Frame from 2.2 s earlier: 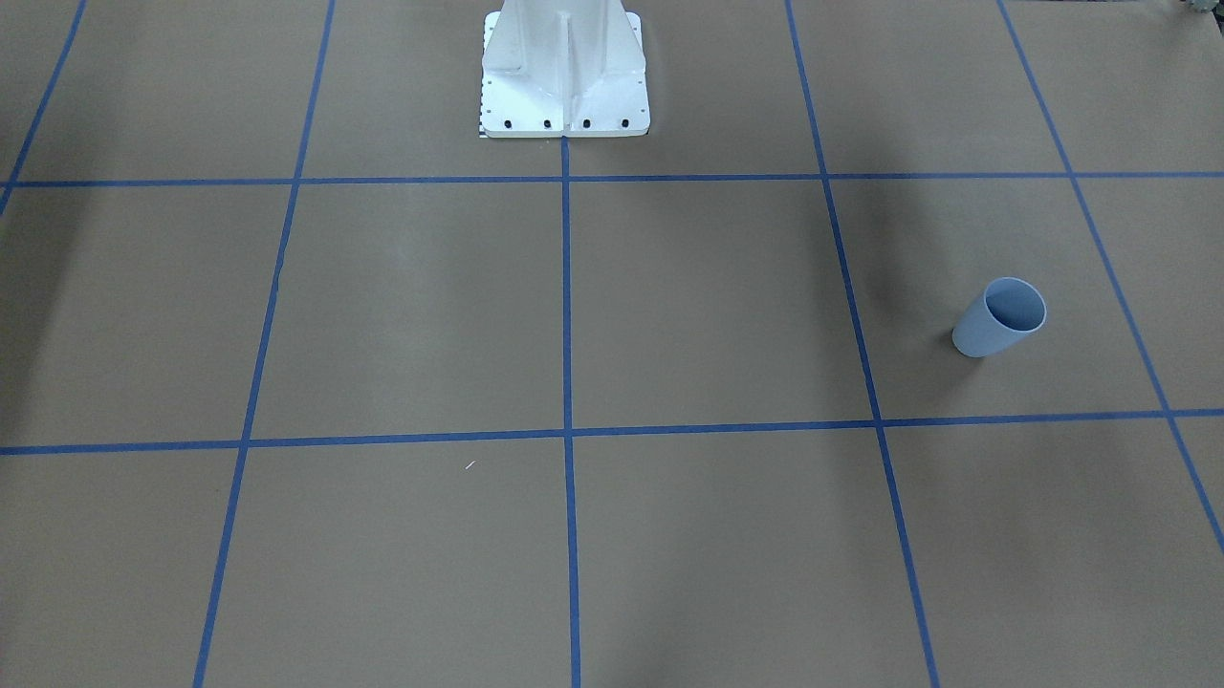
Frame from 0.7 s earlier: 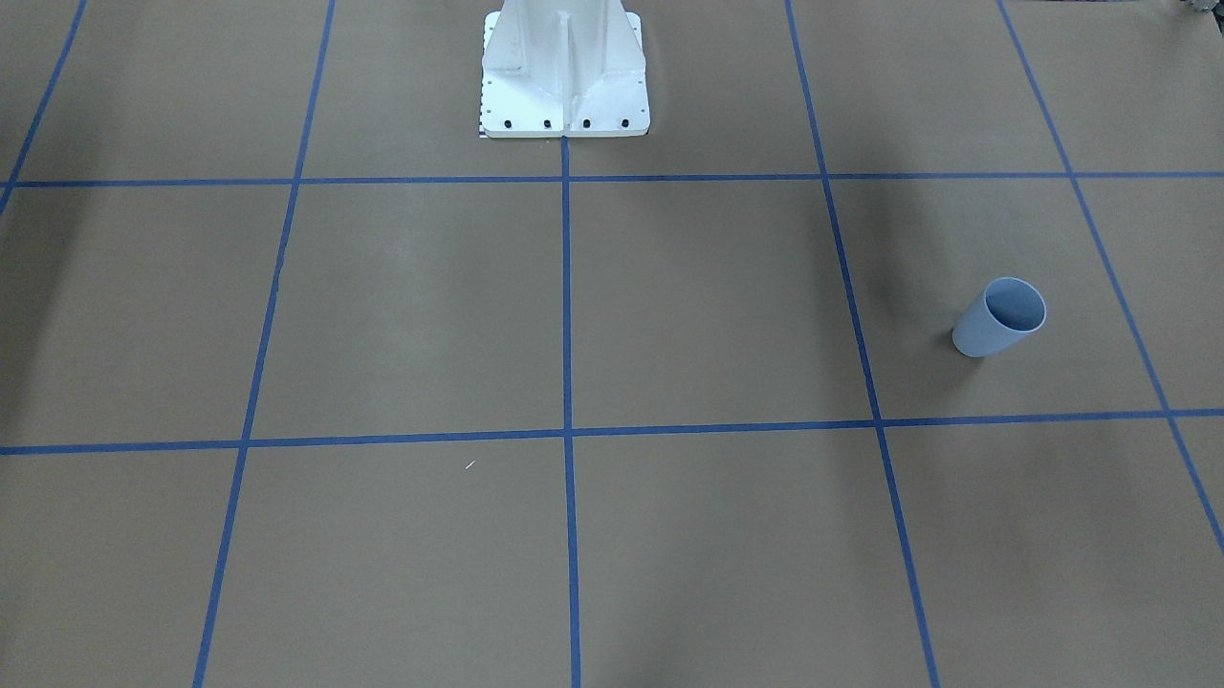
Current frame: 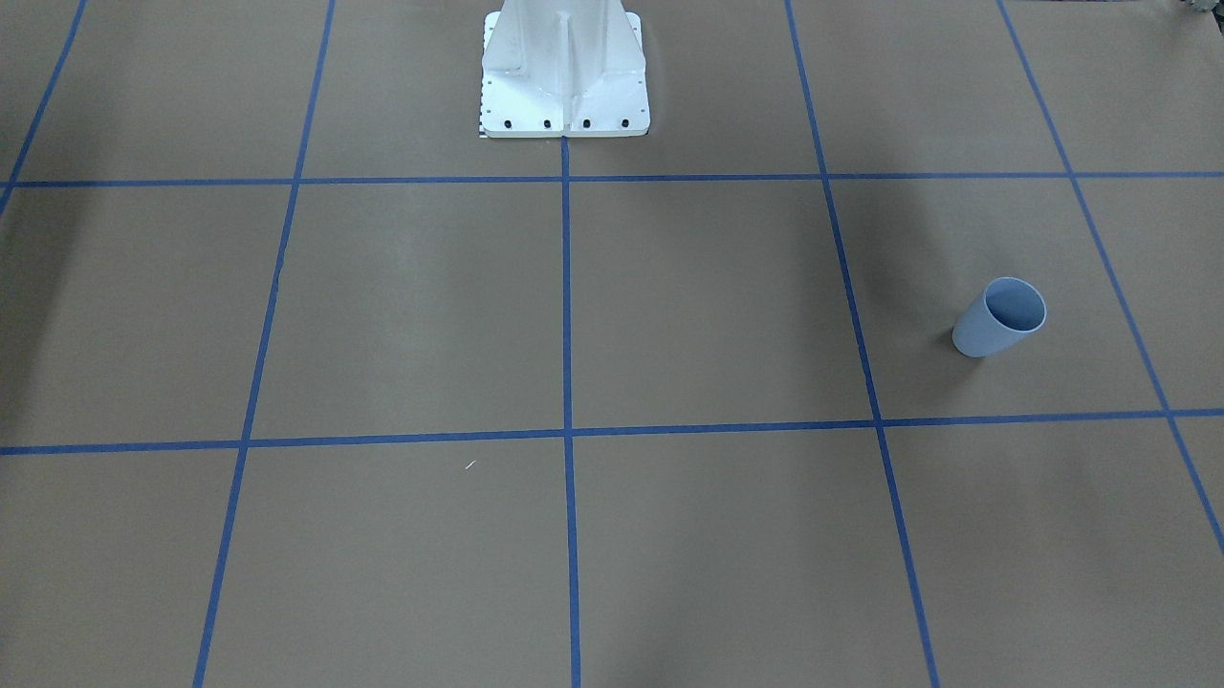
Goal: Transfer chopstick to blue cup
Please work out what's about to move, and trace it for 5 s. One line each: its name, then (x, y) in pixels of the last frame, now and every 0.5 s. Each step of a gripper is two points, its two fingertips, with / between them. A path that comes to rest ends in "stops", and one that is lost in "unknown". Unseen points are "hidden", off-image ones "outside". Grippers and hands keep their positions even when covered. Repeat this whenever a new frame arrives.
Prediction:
blue cup: (998, 317) (998, 317) (998, 317) (998, 317) (998, 317) (998, 317) (945, 325) (889, 334) (789, 333) (703, 324) (618, 315)
robot's left gripper: outside outside/(1184, 312) (1139, 299)/(1069, 309) (1101, 308)/(1035, 313) (1077, 308)/(1013, 312) (1051, 313)/(1021, 315) (1020, 303)/(1017, 303) (960, 324)/(957, 325) (780, 316)/(777, 317) (621, 294)/(618, 295) (593, 285)/(590, 286)

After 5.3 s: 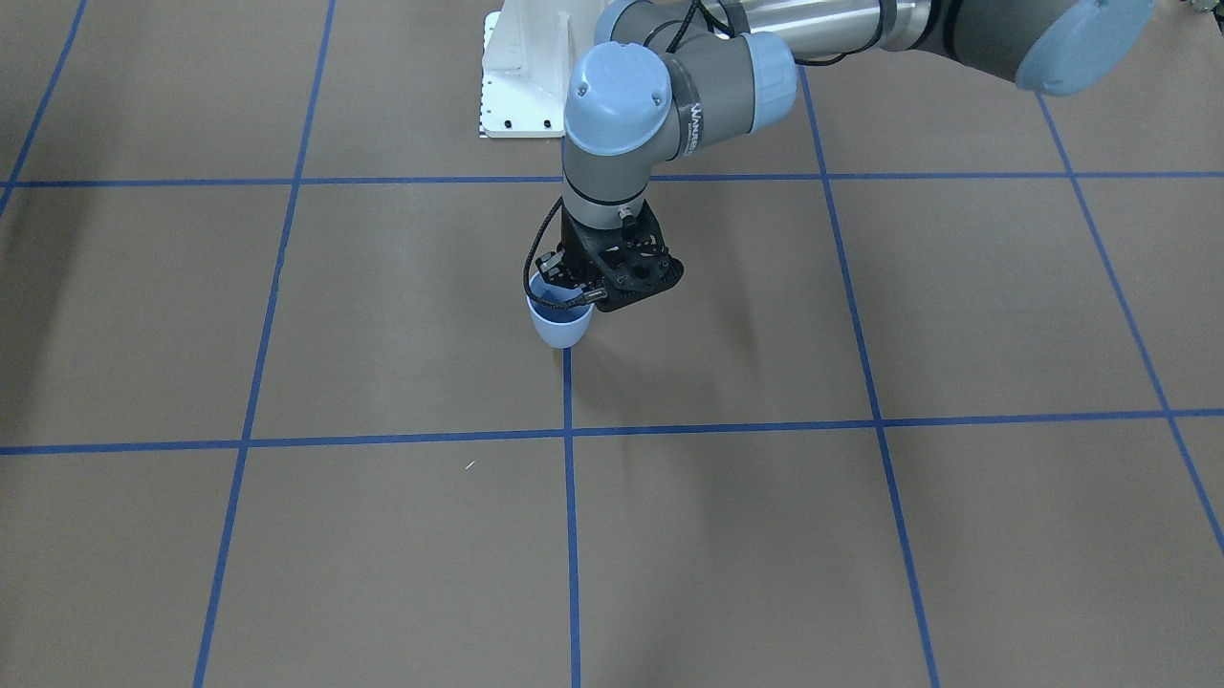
blue cup: (560, 310) (560, 338) (560, 350) stops
robot's left gripper: (590, 286)/(587, 287) (594, 318)/(590, 320) (588, 330)/(583, 332) (609, 329)/(573, 343) (648, 292)/(576, 318) (686, 268)/(614, 294) (703, 263)/(632, 288) (712, 264)/(642, 290) (716, 266)/(646, 292) stops

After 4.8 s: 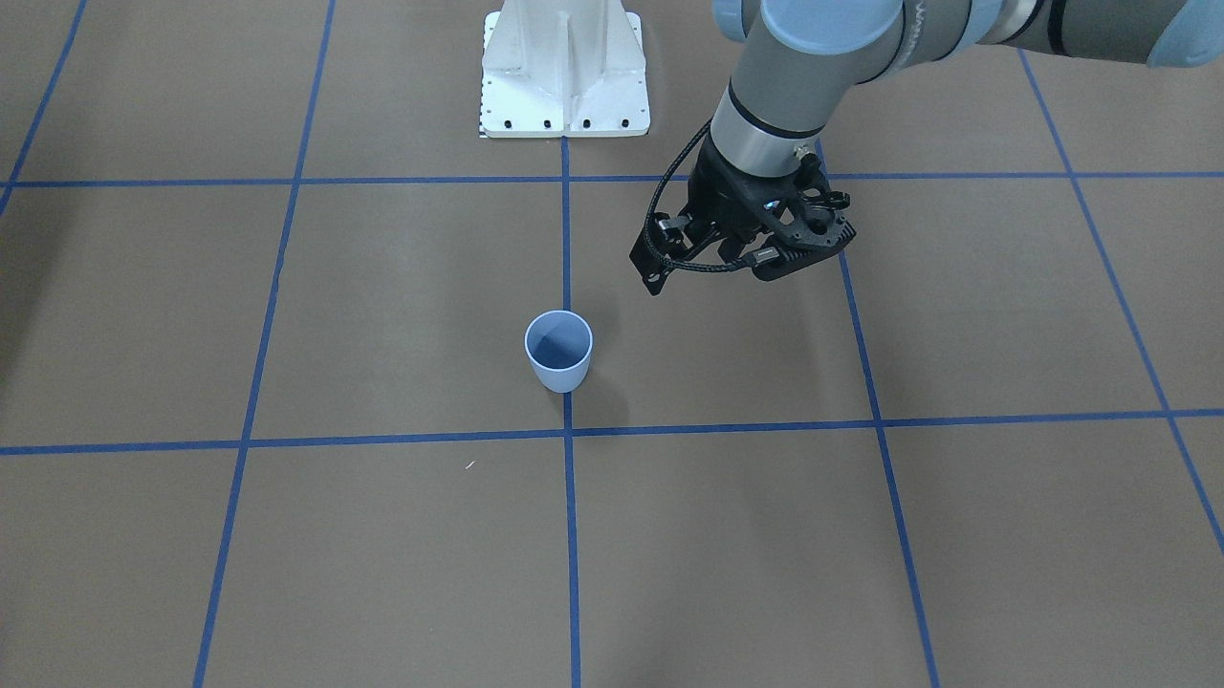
robot's left gripper: (722, 260)/(652, 286) (721, 260)/(652, 285) (720, 258)/(651, 283) (718, 255)/(648, 279) (717, 254)/(647, 279) (717, 254)/(647, 278) (717, 254)/(647, 278) (718, 255)/(648, 279) (720, 255)/(650, 280) (730, 258)/(662, 283) (775, 256)/(706, 279)

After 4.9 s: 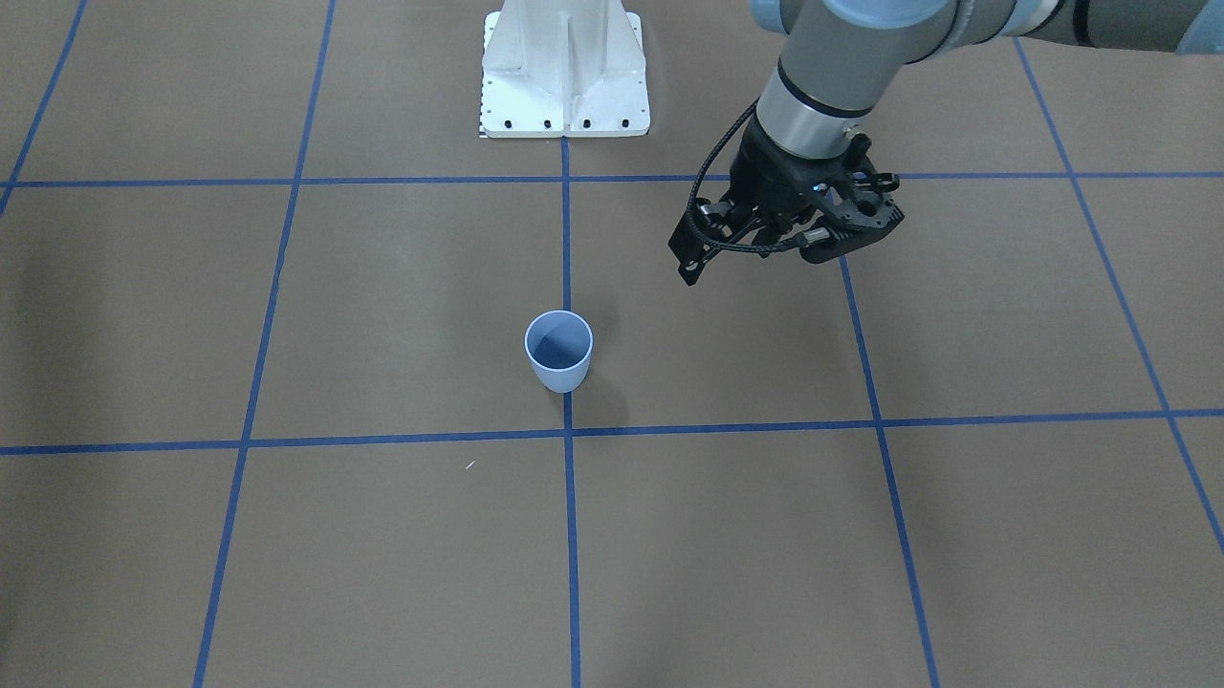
pink chopstick: hidden hidden hidden hidden (428, 286) (477, 276) (527, 266) (542, 269) (551, 278) (559, 289) (568, 300)
robot's left gripper: (757, 253)/(689, 277) (933, 294)/(858, 309) (1119, 302)/(1037, 310) outside/(1154, 287) outside/(1164, 288) outside/(1166, 299) stops
robot's right gripper: outside outside (2, 182)/outside (270, 220)/(263, 220) (420, 189)/(412, 190) (516, 176)/(508, 177) (530, 182)/(522, 182) (536, 193)/(528, 193) (560, 200)/(534, 199) (587, 198)/(515, 199) (506, 236)/(430, 247)

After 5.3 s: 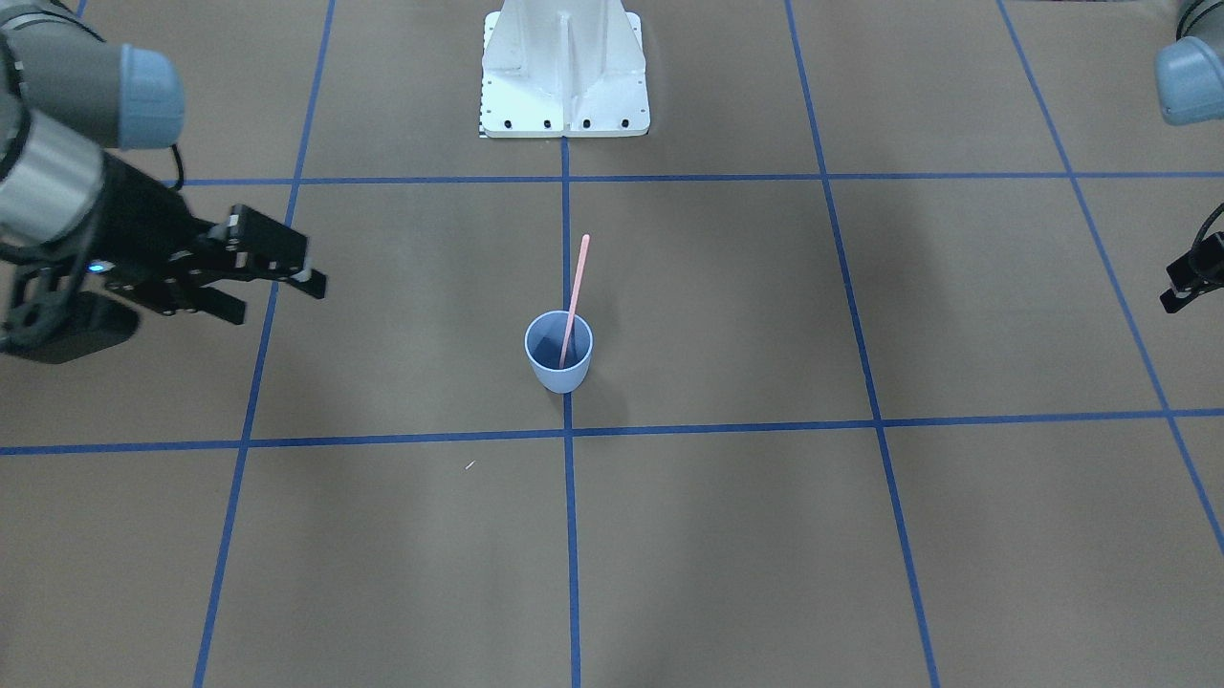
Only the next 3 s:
robot's left gripper: outside/(1167, 308) outside/(1167, 306) outside/(1169, 302) outside/(1193, 304) outside outside outside
robot's right gripper: (327, 284)/(253, 308) (102, 326)/(35, 339) outside outside outside outside outside

